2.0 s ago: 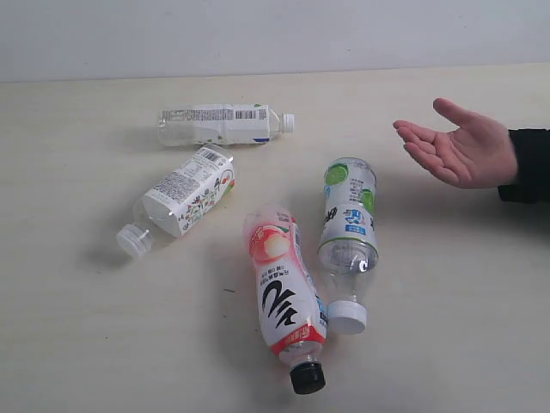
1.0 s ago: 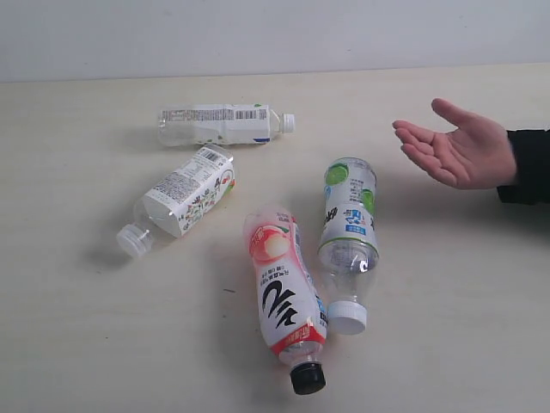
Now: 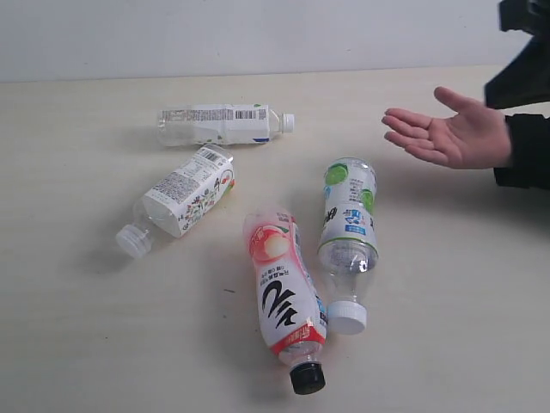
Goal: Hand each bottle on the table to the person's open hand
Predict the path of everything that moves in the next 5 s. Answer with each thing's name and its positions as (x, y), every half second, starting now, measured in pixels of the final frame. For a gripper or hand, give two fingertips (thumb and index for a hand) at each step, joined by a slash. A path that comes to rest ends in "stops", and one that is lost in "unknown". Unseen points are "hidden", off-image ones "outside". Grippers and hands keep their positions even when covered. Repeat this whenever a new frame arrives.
clear bottle with green lime label: (348, 241) (348, 241) (348, 241) (348, 241) (352, 235) (363, 220) (405, 173) (439, 145) (458, 133) (454, 142) (451, 150)
person's hand: (435, 91)/(385, 112) (433, 93)/(384, 113) (431, 94)/(383, 115) (430, 96)/(382, 117) (429, 96)/(381, 117) (428, 97)/(380, 119) (427, 102)/(380, 123) (423, 116)/(378, 137) (421, 123)/(377, 144) stops
robot's right gripper: (486, 97)/(486, 98) (376, 195)/(390, 196) (313, 205)/(380, 208) (317, 224)/(373, 231) (322, 225)/(368, 231) (326, 199)/(374, 204) (362, 130)/(419, 126) (446, 61)/(507, 57) (411, 128)/(459, 120) (406, 139)/(452, 130) (400, 139)/(457, 129)

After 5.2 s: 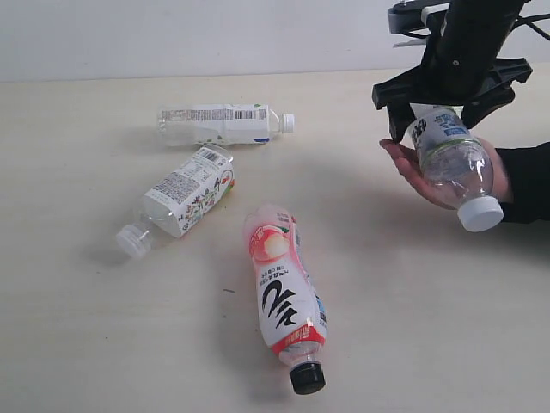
clear bottle with green lime label: (449, 154) (454, 150) (462, 142) (470, 133) hidden hidden hidden hidden hidden hidden hidden
person's hand: (425, 120)/(381, 142) (428, 120)/(382, 146) (438, 115)/(389, 141) (447, 108)/(396, 130) outside outside (394, 154)/(363, 174) (392, 150)/(360, 167) (398, 139)/(370, 153) (394, 145)/(362, 163) (393, 147)/(357, 167)
robot's right gripper: (396, 140)/(462, 129) (401, 123)/(480, 106) (422, 72)/(515, 56) (458, 71)/outside outside outside outside outside outside (495, 109)/(496, 109) (331, 236)/(331, 236)

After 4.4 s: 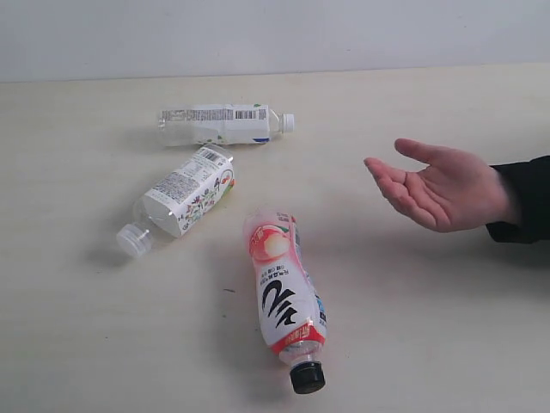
pink peach bottle with black cap: (285, 293) (285, 293) (285, 293) (285, 293) (285, 293) (288, 294) (298, 283) (315, 254) (444, 119) (448, 143) (434, 170)
person's hand: (395, 143)/(364, 161) (392, 148)/(355, 168) (396, 142)/(361, 162) (394, 139)/(364, 158) (395, 139)/(362, 156) (393, 140)/(356, 157) (391, 144)/(355, 161) (389, 145)/(357, 167) (388, 151)/(354, 175) (388, 153)/(353, 174) (393, 151)/(355, 170)
robot's right gripper: outside (368, 227)/(369, 227) (304, 232)/(325, 225) (268, 263)/(335, 239) (254, 254)/(321, 234) (248, 269)/(316, 245) (265, 282)/(304, 268) (267, 245)/(309, 228) (381, 98)/(432, 92) (382, 129)/(427, 122) (381, 158)/(424, 149)

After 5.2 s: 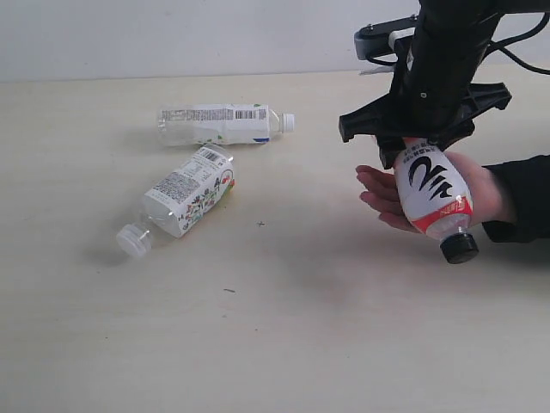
pink peach bottle with black cap: (429, 181) (429, 180) (431, 182) (465, 178) (513, 171) hidden hidden hidden hidden hidden hidden
person's hand: (395, 151)/(357, 169) (395, 151)/(355, 168) (400, 154)/(357, 175) (419, 151)/(391, 174) (445, 145)/(442, 168) outside outside outside outside outside outside
robot's right gripper: (383, 165)/(425, 156) (375, 167)/(432, 156) (363, 159)/(431, 147) (388, 48)/(472, 38) (446, 44)/(539, 26) outside outside outside outside (510, 119)/(510, 119) (477, 148)/(477, 148)

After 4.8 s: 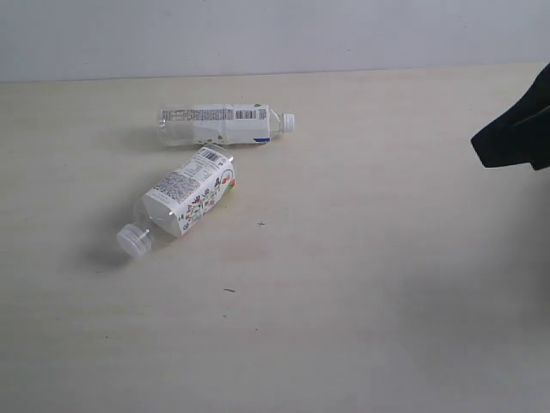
person's hand: outside outside outside (432, 160)/(415, 189) (431, 164)/(410, 198) (426, 157)/(400, 188) (408, 158)/(375, 186) (404, 164)/(374, 193) (401, 169)/(372, 200) (400, 170)/(370, 201) (399, 171)/(367, 202)
robot's left gripper: outside outside outside outside outside outside outside outside (31, 98)/(32, 98) (135, 131)/(198, 169) (150, 146)/(202, 189)
robot's right gripper: (477, 148)/(477, 148) (477, 148)/(477, 148) (454, 122)/(454, 122) outside outside outside outside stops

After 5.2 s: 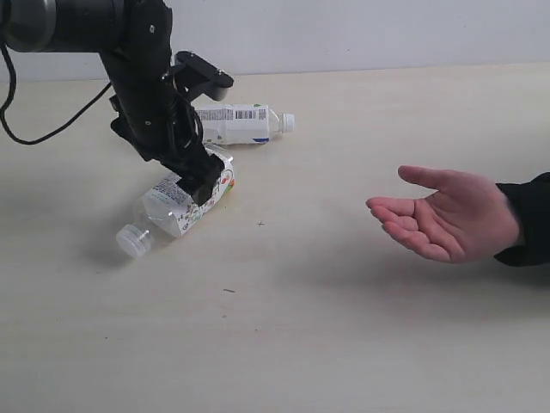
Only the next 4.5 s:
square clear bottle with floral white label: (181, 198) (181, 197) (186, 190) (214, 175) (285, 164) (388, 175) (437, 189) (435, 200) (435, 206) (446, 200)
person's hand: (399, 171)/(366, 202) (399, 173)/(367, 204) (398, 173)/(369, 205) (398, 173)/(367, 206) (397, 173)/(363, 209) (397, 176)/(361, 212) (397, 176)/(358, 211) (397, 177)/(358, 214) (399, 178)/(354, 226) (404, 178)/(359, 222)
robot's left gripper: (154, 159)/(203, 201) (161, 180)/(200, 214) (166, 188)/(196, 213) (202, 170)/(239, 193) (248, 163)/(294, 174) (389, 158)/(457, 145) (412, 198)/(472, 176) (410, 210)/(467, 187) (392, 224)/(482, 193) (382, 205)/(480, 180)

